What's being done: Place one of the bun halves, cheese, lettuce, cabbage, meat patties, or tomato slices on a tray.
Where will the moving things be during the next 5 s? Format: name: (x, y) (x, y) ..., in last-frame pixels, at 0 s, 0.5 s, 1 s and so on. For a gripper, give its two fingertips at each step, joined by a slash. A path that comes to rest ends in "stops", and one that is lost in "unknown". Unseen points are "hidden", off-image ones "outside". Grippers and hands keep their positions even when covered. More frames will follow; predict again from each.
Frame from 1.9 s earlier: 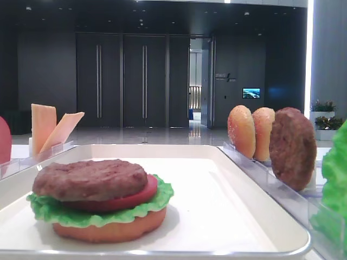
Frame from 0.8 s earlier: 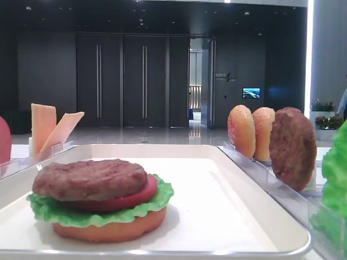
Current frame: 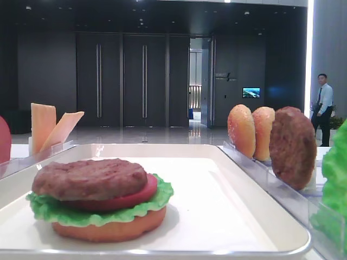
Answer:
orange cheese slice: (60, 135) (60, 135) (60, 135) (60, 135) (60, 135) (60, 135) (60, 135) (60, 135) (67, 127) (82, 100) (79, 84)
black gripper: outside (0, 69)/(23, 66) (0, 77)/(28, 74) (1, 81)/(44, 77) (45, 80)/(88, 77) (63, 89)/(106, 90) (59, 111)/(103, 115) (56, 122)/(93, 130) (75, 117)/(79, 119) (86, 84)/(91, 85) (80, 59)/(85, 57)

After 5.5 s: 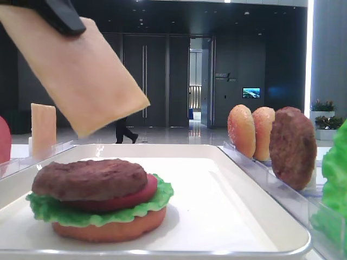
orange cheese slice: (76, 69) (67, 95) (79, 117) (77, 124) (78, 124) (76, 130) (72, 158) (70, 165) stops
black gripper: (73, 36)/(80, 31) (57, 65)/(65, 60) (70, 87)/(78, 81) (66, 96)/(76, 90) (66, 98)/(76, 91) (60, 105)/(74, 96) (33, 134)/(71, 103) (24, 129)/(66, 89) outside outside outside

